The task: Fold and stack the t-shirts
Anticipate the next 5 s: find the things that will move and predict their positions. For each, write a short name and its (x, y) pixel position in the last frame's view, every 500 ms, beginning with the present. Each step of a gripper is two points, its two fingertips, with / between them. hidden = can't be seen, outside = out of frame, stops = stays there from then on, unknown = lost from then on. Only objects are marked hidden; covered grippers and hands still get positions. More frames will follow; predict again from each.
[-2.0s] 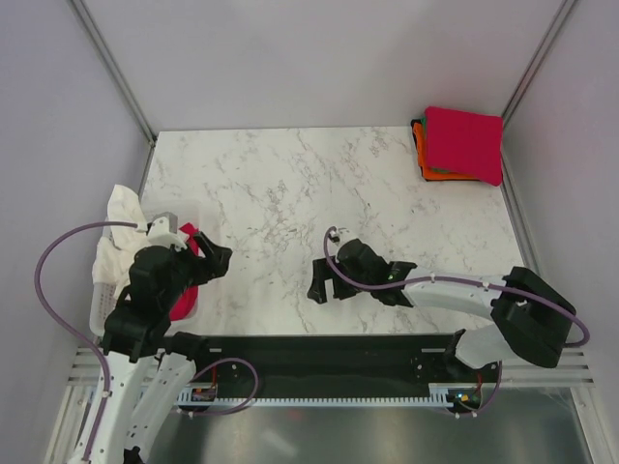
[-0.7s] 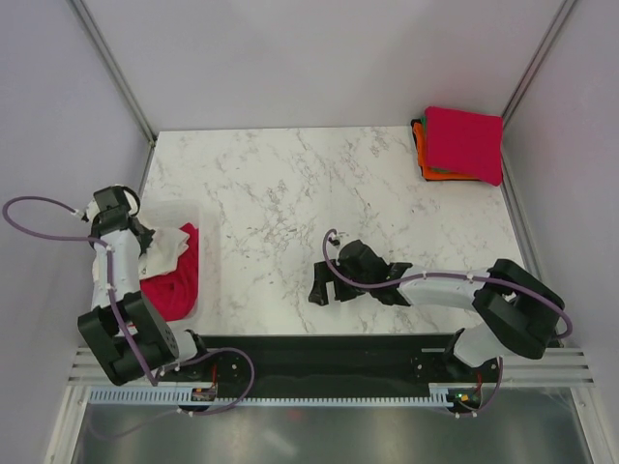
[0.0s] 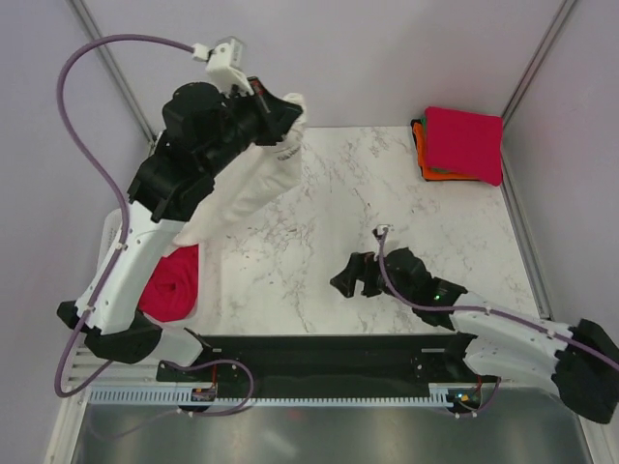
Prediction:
white t-shirt with red Coca-Cola print: (242, 188) (294, 224) (335, 265) (345, 273) (347, 273) (348, 272) (348, 270) (348, 269) (348, 268) (354, 268) (358, 269)
robot's left gripper: (296, 106)/(296, 106) (322, 195)/(323, 195) (236, 260)/(258, 252) (312, 273)/(331, 275) (362, 283)/(377, 291) (356, 275)/(371, 284) (352, 272)/(365, 281) (356, 271)/(359, 274) (354, 259)/(354, 259) (305, 267)/(305, 267) (269, 293)/(269, 293)
robot's right gripper: (332, 281)/(355, 276) (413, 219)/(441, 227) (385, 266)/(416, 274) (389, 263)/(420, 274) (415, 257)/(441, 274) (412, 263)/(438, 279) (409, 268)/(435, 283) (407, 270)/(434, 286) (404, 270)/(432, 285) (378, 196)/(410, 208) (363, 203)/(391, 209)

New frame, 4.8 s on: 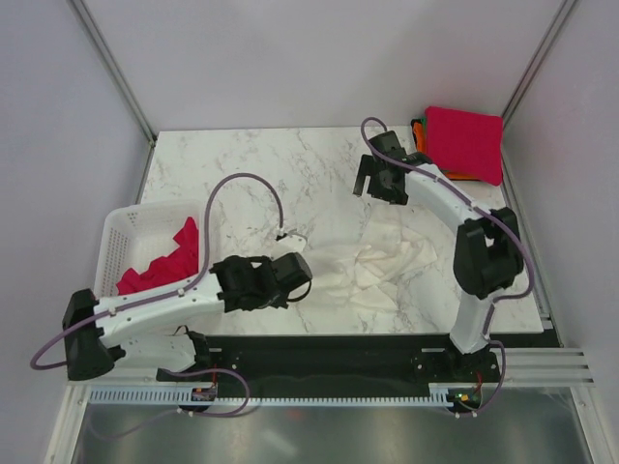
white t-shirt with red Coca-Cola print: (363, 269) (351, 271) (350, 270) (349, 261) (345, 240) (317, 237) (334, 250) (348, 266) (348, 260) (348, 251) (345, 249)
robot's left gripper: (279, 291)/(279, 291) (262, 298)/(262, 298) (260, 298)/(260, 298) (258, 292)/(258, 292) (231, 229)/(231, 229) (140, 168)/(140, 168) (47, 137)/(47, 137) (261, 77)/(261, 77) (248, 157)/(277, 160) (253, 223)/(282, 221) (255, 252)/(282, 248)
robot's right gripper: (361, 194)/(390, 201) (381, 210)/(406, 216) (384, 211)/(396, 214) (389, 204)/(389, 204) (438, 119)/(438, 119) (526, 125)/(526, 125) outside (465, 119)/(465, 119) (425, 169)/(455, 181) (382, 221)/(411, 230) (362, 238)/(389, 246)

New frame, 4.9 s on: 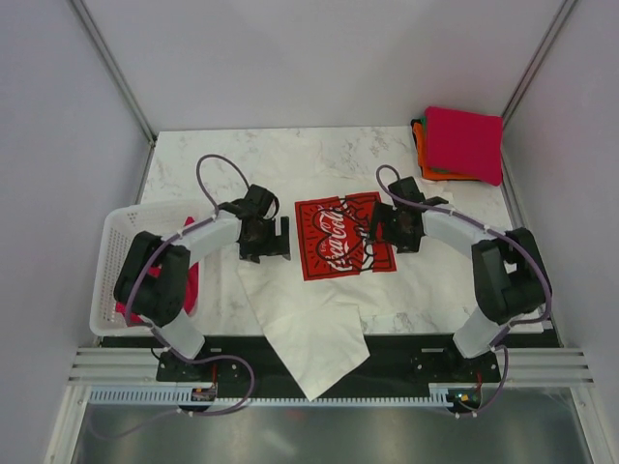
white t-shirt with red Coca-Cola print: (348, 251) (336, 241) (331, 237) (331, 237) (331, 237) (331, 236) (329, 236) (329, 236) (330, 236) (332, 235) (334, 225)
robot's left gripper: (260, 260)/(288, 257) (245, 229)/(271, 223) (244, 250)/(274, 245) (265, 341)/(295, 340) (271, 360)/(292, 357) (287, 349)/(287, 349) (270, 339)/(270, 339) (259, 329)/(259, 329) (238, 316)/(238, 316) (236, 303)/(236, 303) (240, 241)/(240, 241)
robot's right gripper: (368, 243)/(396, 251) (347, 217)/(373, 226) (381, 212)/(411, 222) (423, 263)/(451, 283) (431, 266)/(457, 288) (425, 281)/(449, 305) (429, 298)/(434, 303) (434, 295)/(434, 295) (453, 284)/(453, 284) (454, 285)/(454, 285) (447, 251)/(447, 251)

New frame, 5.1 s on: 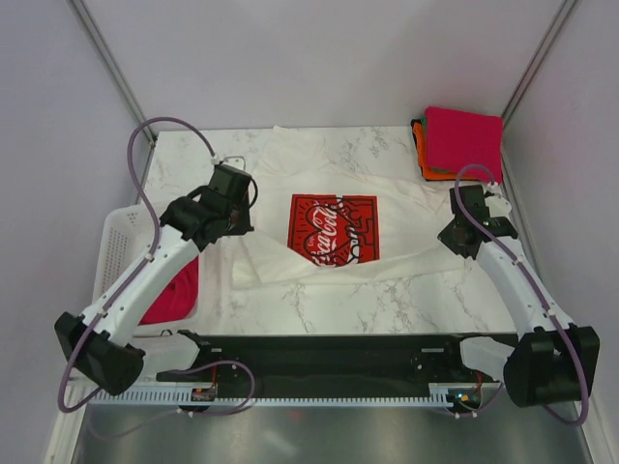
white t-shirt with red Coca-Cola print: (334, 220) (334, 215) (334, 215) (334, 215) (334, 215) (334, 215) (334, 215) (336, 192) (334, 214) (338, 256) (339, 259)
white plastic laundry basket: (147, 269) (147, 269) (147, 269) (147, 269) (128, 272) stops
crumpled red t-shirt: (161, 282) (161, 282) (161, 282) (161, 282) (143, 286) stops
robot's left gripper: (242, 224)/(242, 224) (246, 195)/(246, 195) (223, 200)/(248, 196) (237, 277)/(258, 266) (199, 256)/(217, 242) (229, 282)/(250, 270) (232, 278)/(249, 266) (237, 226)/(238, 226) (224, 260)/(225, 258) (219, 282)/(227, 273) (216, 266)/(229, 256)
robot's right gripper: (449, 243)/(449, 243) (443, 238)/(443, 238) (438, 223)/(462, 243) (439, 268)/(455, 285) (438, 263)/(454, 280) (440, 261)/(454, 276) (448, 261)/(448, 262) (456, 232)/(456, 232) (457, 260)/(457, 260) (452, 267)/(466, 290) (452, 249)/(469, 272)

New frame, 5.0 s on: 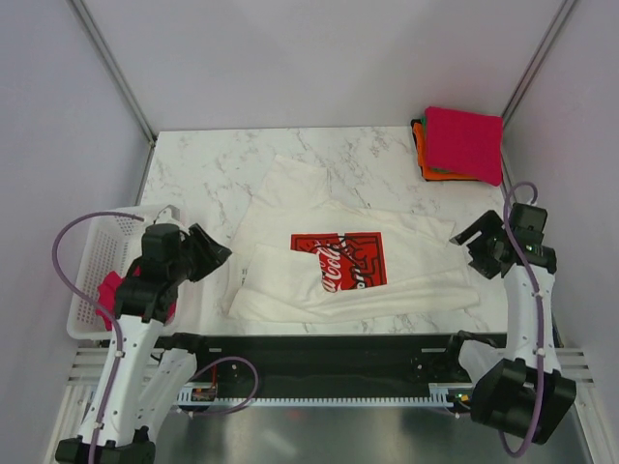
robot's left gripper: (215, 260)/(228, 251) (212, 258)/(225, 251) (212, 258)/(226, 252) (215, 256)/(228, 250) (240, 191)/(252, 185) (263, 150)/(274, 145) (283, 154)/(289, 151) (274, 155)/(288, 150) (276, 159)/(288, 157) (282, 161)/(282, 161) (270, 157)/(270, 157)
robot's right gripper: (452, 240)/(469, 261) (424, 231)/(440, 246) (427, 232)/(438, 242) (435, 224)/(435, 224) (430, 203)/(430, 203) (402, 198)/(402, 198) (398, 199)/(398, 199) (399, 203)/(399, 203) (397, 203)/(397, 203) (395, 203)/(395, 203) (404, 188)/(404, 188)

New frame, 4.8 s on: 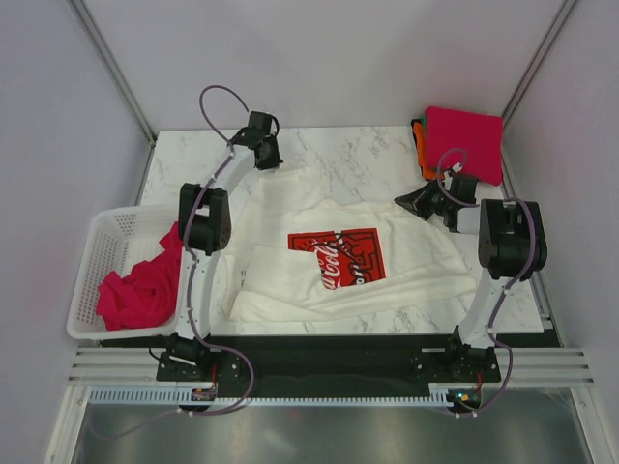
white t-shirt with red Coca-Cola print: (337, 256) (337, 257) (343, 263) (346, 271) (346, 271) (346, 272) (346, 274) (346, 274) (349, 272) (339, 252) (329, 238)
robot's left gripper: (278, 165)/(278, 165) (261, 163)/(261, 163) (244, 206)/(244, 206) (238, 240)/(238, 240) (235, 258)/(235, 258) (242, 271)/(242, 271) (243, 293)/(249, 289) (248, 286)/(259, 280) (253, 284)/(264, 279) (264, 225)/(274, 220) (291, 156)/(308, 148)
robot's right gripper: (397, 201)/(397, 201) (410, 198)/(410, 198) (427, 217)/(427, 217) (437, 226)/(437, 226) (437, 235)/(437, 235) (440, 239)/(440, 239) (441, 234)/(458, 254) (411, 211)/(433, 225) (409, 231)/(430, 244) (399, 245)/(419, 261) (345, 275)/(366, 288)

